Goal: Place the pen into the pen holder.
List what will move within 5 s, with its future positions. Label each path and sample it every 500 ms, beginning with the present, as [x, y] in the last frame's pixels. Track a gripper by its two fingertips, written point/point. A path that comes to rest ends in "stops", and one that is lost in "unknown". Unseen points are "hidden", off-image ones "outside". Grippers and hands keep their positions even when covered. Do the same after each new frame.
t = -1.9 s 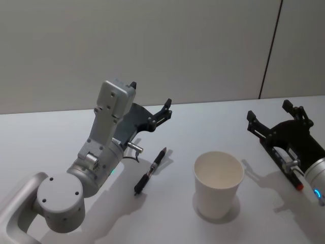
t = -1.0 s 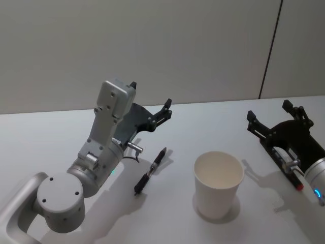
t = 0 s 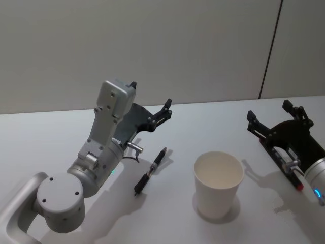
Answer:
robot's right gripper: [250, 113]/[284, 102] [248, 111]/[282, 99] [246, 108]/[277, 95] [246, 110]/[275, 97] [244, 102]/[272, 86] [243, 99]/[272, 83] [247, 107]/[276, 94] [256, 120]/[285, 111] [264, 145]/[294, 137] [259, 153]/[288, 144] [249, 153]/[278, 145]

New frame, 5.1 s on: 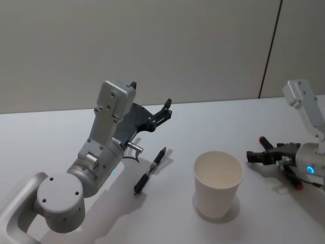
black marker with red ends: [281, 163] [281, 163] [281, 163] [281, 163] [281, 163] [281, 163] [281, 163] [281, 163] [280, 164] [280, 164] [269, 147]
robot's right gripper: [249, 154]/[278, 145] [253, 154]/[282, 145] [254, 154]/[281, 145] [255, 153]/[279, 145] [256, 153]/[278, 146] [258, 153]/[276, 147] [259, 152]/[275, 147] [261, 152]/[273, 148] [265, 151]/[271, 149] [265, 151]/[271, 149] [255, 133]/[260, 131]

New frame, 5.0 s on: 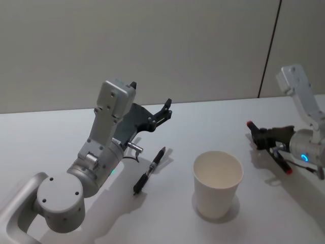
black marker with red ends: [269, 147] [256, 115] [249, 75] [242, 68] [223, 91] [208, 109] [202, 121] [200, 128] [200, 137] [203, 164] [212, 171]
robot's right gripper: [255, 133]/[260, 131] [241, 98]/[247, 96] [235, 57]/[242, 54] [228, 49]/[235, 46] [207, 73]/[213, 69] [187, 92]/[192, 87] [183, 104]/[189, 98] [182, 110]/[188, 105] [183, 120]/[189, 115] [181, 125]/[191, 117] [173, 132]/[198, 112]

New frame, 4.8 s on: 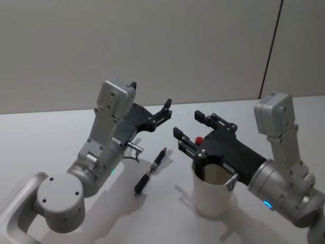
black marker with red ends: [202, 172] [227, 169] [219, 168] [217, 168] [222, 170] stops
robot's left gripper: [135, 86]/[167, 102] [135, 86]/[167, 102] [135, 86]/[167, 102] [135, 86]/[167, 102] [134, 91]/[166, 108] [129, 121]/[160, 139] [131, 136]/[162, 153] [135, 148]/[164, 164] [138, 156]/[166, 174] [139, 161]/[166, 180] [138, 164]/[166, 181]
robot's right gripper: [176, 129]/[195, 114] [178, 130]/[209, 106] [227, 108]/[261, 90] [286, 93]/[324, 84] outside outside outside stops

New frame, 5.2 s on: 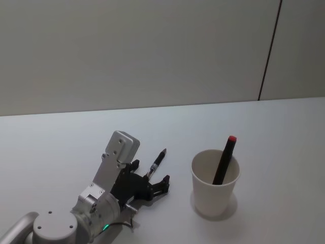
robot's left gripper: [137, 166]/[165, 181] [137, 167]/[164, 181] [137, 167]/[163, 181] [138, 168]/[162, 180] [139, 168]/[160, 180] [141, 169]/[159, 179] [142, 170]/[158, 178] [143, 171]/[156, 177] [144, 172]/[155, 177] [146, 173]/[153, 176] [146, 173]/[151, 176]

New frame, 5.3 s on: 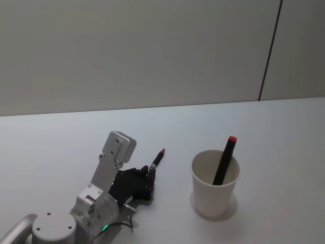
black ballpoint pen with silver tip: [149, 172] [149, 172] [147, 169] [145, 152] [148, 130] [157, 92] [164, 63] [165, 53] [166, 49] stops
robot's left gripper: [146, 173]/[151, 176] [146, 173]/[151, 176] [144, 171]/[149, 173] [141, 152]/[146, 154] [144, 132]/[149, 135] [154, 93]/[159, 96] [159, 66]/[165, 69] [161, 57]/[167, 60] [161, 55]/[167, 57] stops
robot's right gripper: outside outside outside outside outside outside outside outside [291, 37]/outside [262, 18]/[290, 21] [234, 11]/[254, 23]

